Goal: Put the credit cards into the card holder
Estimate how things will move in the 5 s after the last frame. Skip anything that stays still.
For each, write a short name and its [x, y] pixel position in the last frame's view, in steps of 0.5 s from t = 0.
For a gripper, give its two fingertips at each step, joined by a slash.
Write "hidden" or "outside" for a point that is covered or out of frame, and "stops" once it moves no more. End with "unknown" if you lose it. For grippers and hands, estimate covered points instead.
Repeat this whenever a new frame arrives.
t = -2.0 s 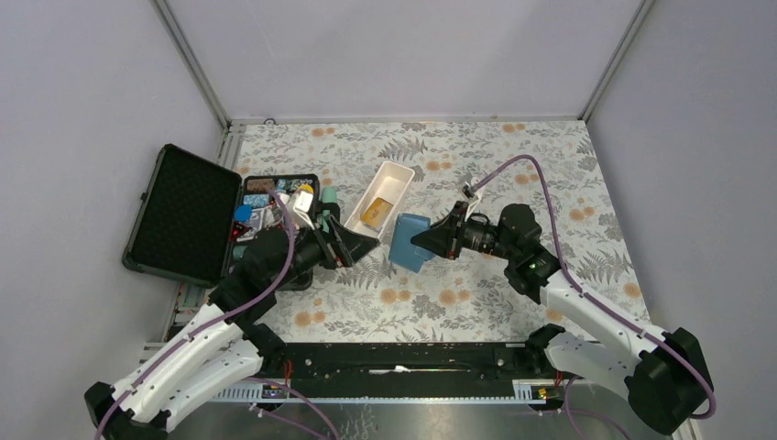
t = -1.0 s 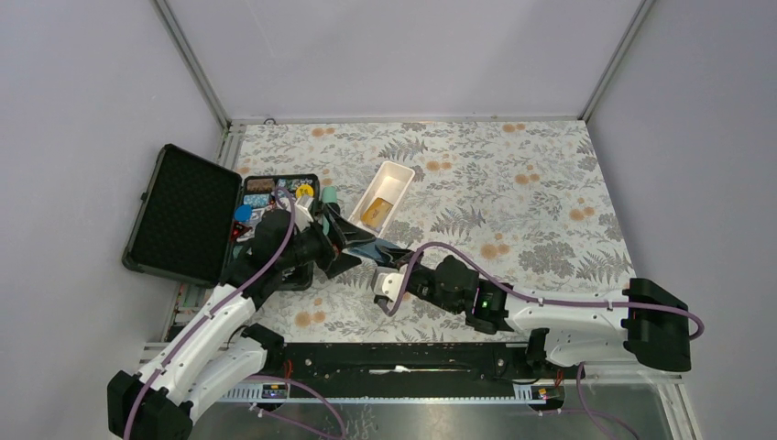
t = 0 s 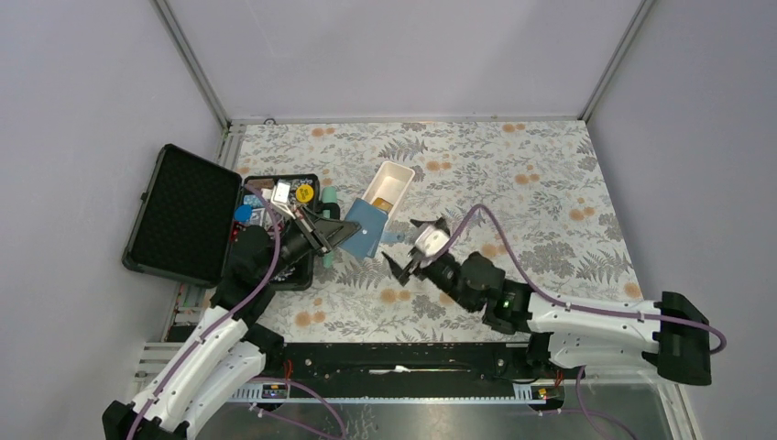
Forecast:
blue card holder: [363, 228] [371, 235] [375, 238] [376, 239] [381, 245] [386, 251] [388, 253] [389, 250] [386, 242] stops
robot's left gripper: [358, 224]/[359, 223] [370, 233]/[371, 233] [369, 234]/[370, 234] [370, 235]/[371, 236] [369, 237]/[379, 246] [371, 246]/[379, 258] [375, 255]/[377, 264] [386, 262]/[386, 265] [385, 252]/[385, 253] stops
robot's right gripper: [383, 250]/[409, 221] [399, 235]/[414, 224] [388, 238]/[392, 231] [389, 233]/[389, 232] [397, 227]/[398, 226] [401, 238]/[401, 237] [403, 240]/[402, 239] [402, 239]/[401, 238] [423, 214]/[423, 210] [420, 221]/[423, 220] [421, 231]/[418, 226]

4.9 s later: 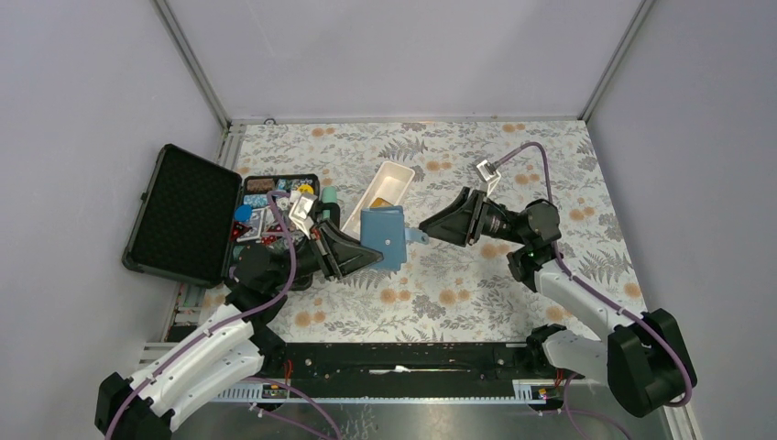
robot's right gripper: [422, 229]/[419, 224] [409, 239]/[405, 233] [402, 243]/[397, 237] [397, 242]/[393, 237] [392, 241]/[389, 237] [390, 245]/[387, 242] [391, 246]/[387, 242] [392, 239]/[389, 235] [391, 237]/[388, 234] [386, 239]/[384, 235] [384, 239]/[383, 236]

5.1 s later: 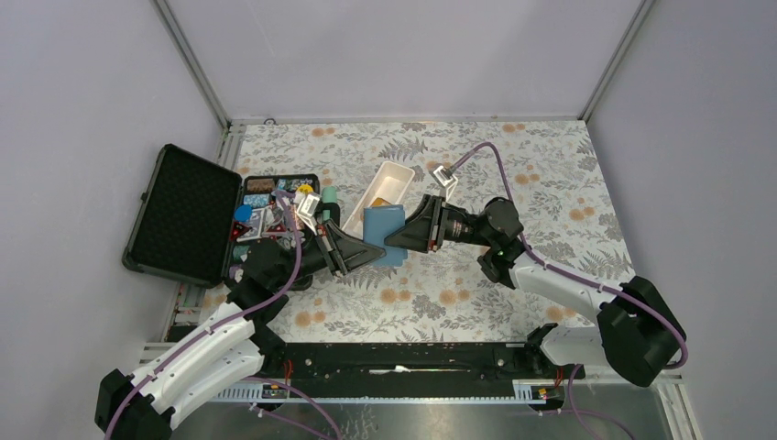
robot's right gripper: [384, 239]/[382, 236] [379, 240]/[378, 238] [378, 237]/[377, 236] [378, 237]/[377, 236] [377, 236]/[376, 235] [375, 233]/[375, 232] [378, 233]/[380, 231] [392, 222]/[392, 220] [396, 225]/[395, 223] [393, 227]/[392, 226] [389, 234]/[388, 233]

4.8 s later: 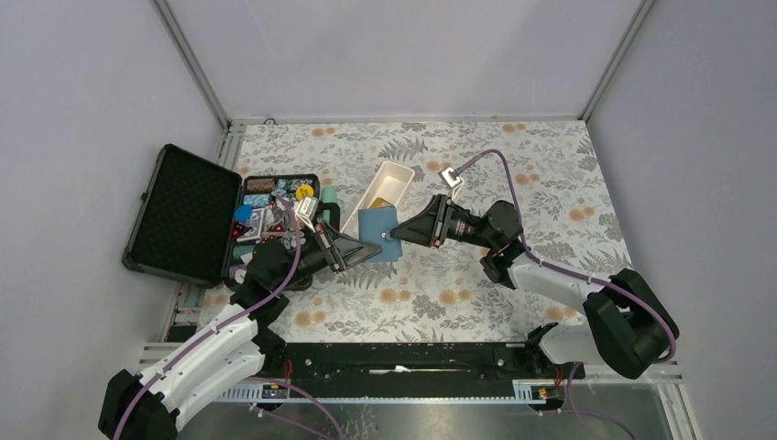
blue card holder: [380, 233] [380, 235] [380, 236] [380, 235] [379, 233] [379, 234] [378, 237] [378, 241] [379, 246] [381, 251] [380, 252]
robot's right gripper: [390, 232]/[390, 231] [386, 236]/[386, 235] [384, 237]/[383, 237] [382, 236]/[382, 236] [381, 235]/[380, 235] [379, 236]/[379, 236] [378, 240]/[379, 240] [379, 246]/[379, 245] [381, 247]/[381, 246] [383, 257]/[383, 255] [384, 255]/[384, 250]

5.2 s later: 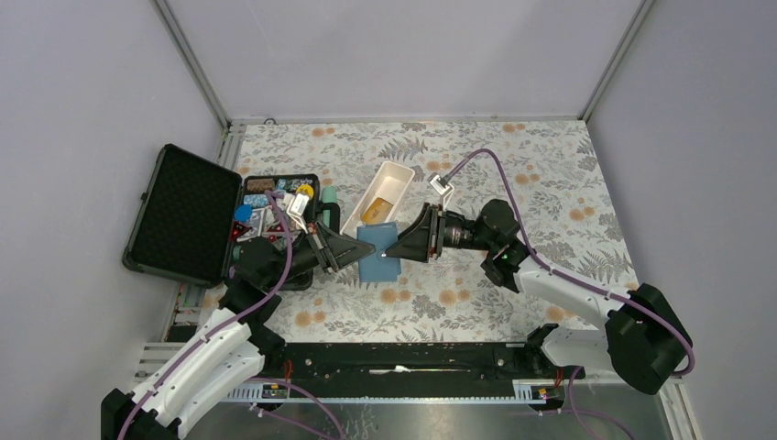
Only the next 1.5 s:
blue card holder: [379, 252] [382, 248] [410, 243] [437, 238]
robot's left gripper: [373, 245]/[374, 245] [368, 244]/[378, 247] [304, 212]/[333, 210] [268, 216]/[300, 208]
robot's right gripper: [386, 250]/[386, 245] [389, 242]/[389, 242] [437, 234]/[438, 234] [446, 226]/[462, 228]

